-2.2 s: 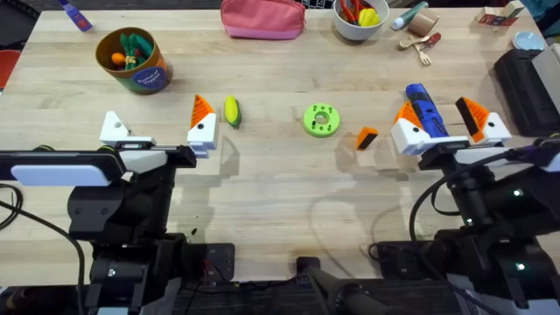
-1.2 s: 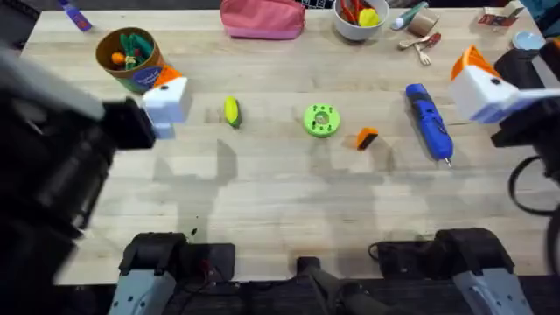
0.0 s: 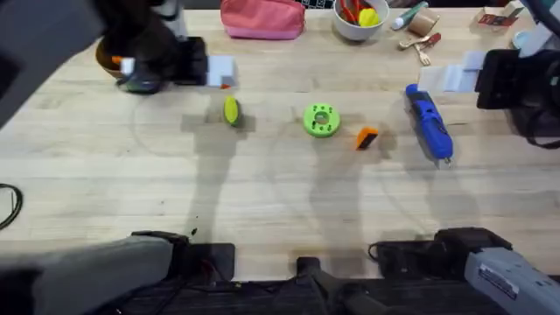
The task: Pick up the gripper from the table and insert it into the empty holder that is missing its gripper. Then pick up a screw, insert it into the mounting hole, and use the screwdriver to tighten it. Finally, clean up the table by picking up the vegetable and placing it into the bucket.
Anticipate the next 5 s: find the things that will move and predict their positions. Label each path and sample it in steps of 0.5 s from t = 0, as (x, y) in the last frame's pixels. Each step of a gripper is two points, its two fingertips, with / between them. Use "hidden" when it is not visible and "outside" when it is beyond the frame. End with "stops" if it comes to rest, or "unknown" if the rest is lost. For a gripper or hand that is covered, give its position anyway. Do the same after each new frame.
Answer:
left gripper: (142, 77)/(224, 87) (192, 104)/(248, 108) (194, 108)/(248, 110) (207, 109)/(237, 117) (214, 108)/(230, 117) (209, 90)/(227, 100) (197, 68)/(225, 77) (165, 68)/(242, 73) (165, 68)/(242, 73) (159, 61)/(239, 63) (136, 35)/(231, 27)

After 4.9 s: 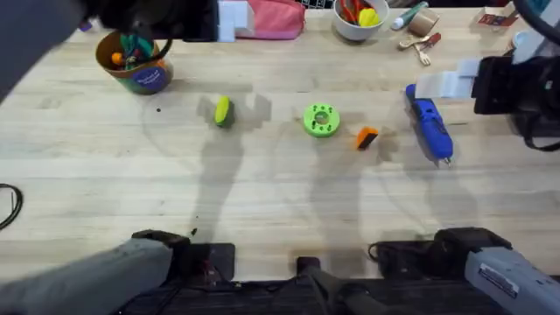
left gripper: (142, 28)/(235, 23) (114, 65)/(217, 46) (164, 91)/(245, 103) (202, 109)/(273, 148) (213, 113)/(281, 162) stops
right gripper: (425, 86)/(503, 88) (425, 86)/(503, 88) (425, 86)/(503, 88) (425, 86)/(503, 88) (425, 86)/(503, 88) (425, 86)/(503, 88) (425, 87)/(502, 90) (419, 97)/(491, 105) (398, 121)/(457, 138) (364, 131)/(419, 143) (348, 132)/(395, 141)

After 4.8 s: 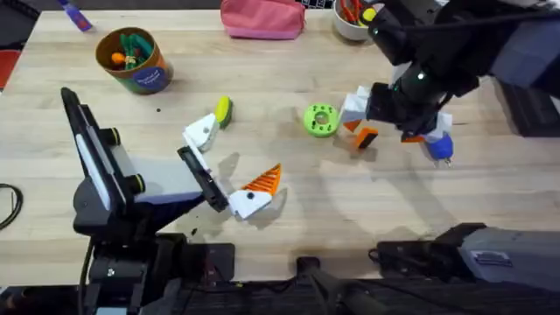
orange gripper finger with black pad: (367, 138) (367, 138) (367, 138) (367, 139) (372, 128) (365, 87) (313, 45) (290, 71) (266, 111) (252, 123) (241, 132)
right gripper: (352, 132)/(403, 142) (346, 132)/(388, 141) (351, 136)/(383, 144) (364, 140)/(372, 144) (369, 129)/(377, 133) (362, 89)/(371, 96) (315, 49)/(322, 60) (296, 74)/(299, 84) (273, 109)/(278, 120) (261, 121)/(268, 130) (251, 129)/(259, 139)

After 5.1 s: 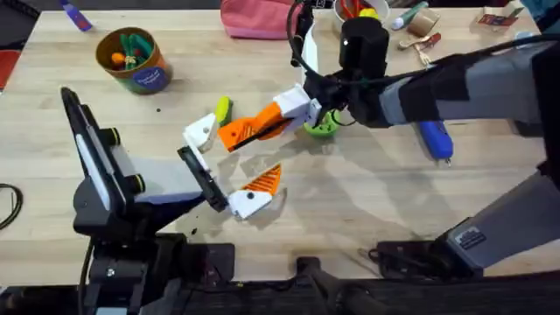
orange gripper finger with black pad: (240, 132) (232, 130) (227, 127) (221, 129) stops
left gripper: (214, 114)/(281, 163) (213, 113)/(280, 163) (213, 113)/(280, 162) (212, 113)/(279, 162) (212, 113)/(279, 162) (212, 113)/(279, 162) (212, 113)/(279, 162) (213, 114)/(280, 163) (231, 118)/(280, 163) (249, 123)/(280, 163) (249, 123)/(280, 163)
right gripper: (250, 129)/(258, 139) (242, 128)/(249, 137) (235, 123)/(243, 133) (226, 125)/(236, 135) (223, 125)/(232, 136) (222, 124)/(232, 135) (221, 123)/(231, 135) (217, 114)/(234, 136) (248, 101)/(273, 120) (280, 88)/(313, 104) (286, 100)/(320, 113)

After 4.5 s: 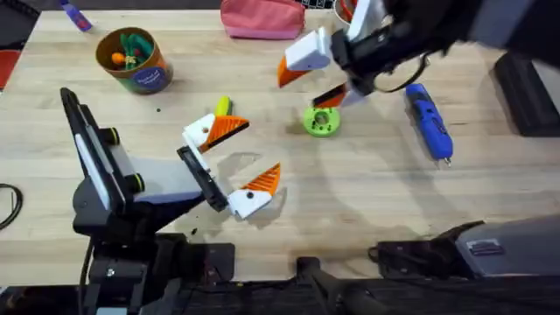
small black screw: (314, 124) (314, 124) (314, 124) (314, 124) (314, 124) (314, 124) (314, 124) (314, 124) (314, 124) (313, 118) (309, 89)
right gripper: (280, 88)/(313, 104) (286, 100)/(320, 113) (293, 112)/(327, 122) (299, 124)/(333, 131) (301, 125)/(328, 131) (304, 125)/(327, 131) (306, 125)/(323, 130) (310, 124)/(320, 128) (312, 123)/(317, 125) (312, 117)/(316, 118) (308, 87)/(312, 88)

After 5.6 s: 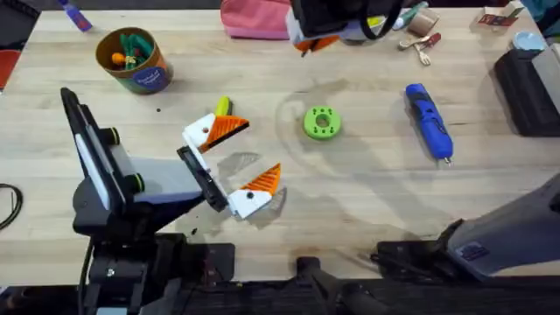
small black screw: (304, 53) (278, 66) hidden hidden hidden hidden hidden hidden hidden hidden hidden
right gripper: (303, 51)/(307, 52) (256, 78)/(260, 80) (218, 106)/(222, 108) (204, 119)/(208, 122) (202, 124)/(207, 126) stops

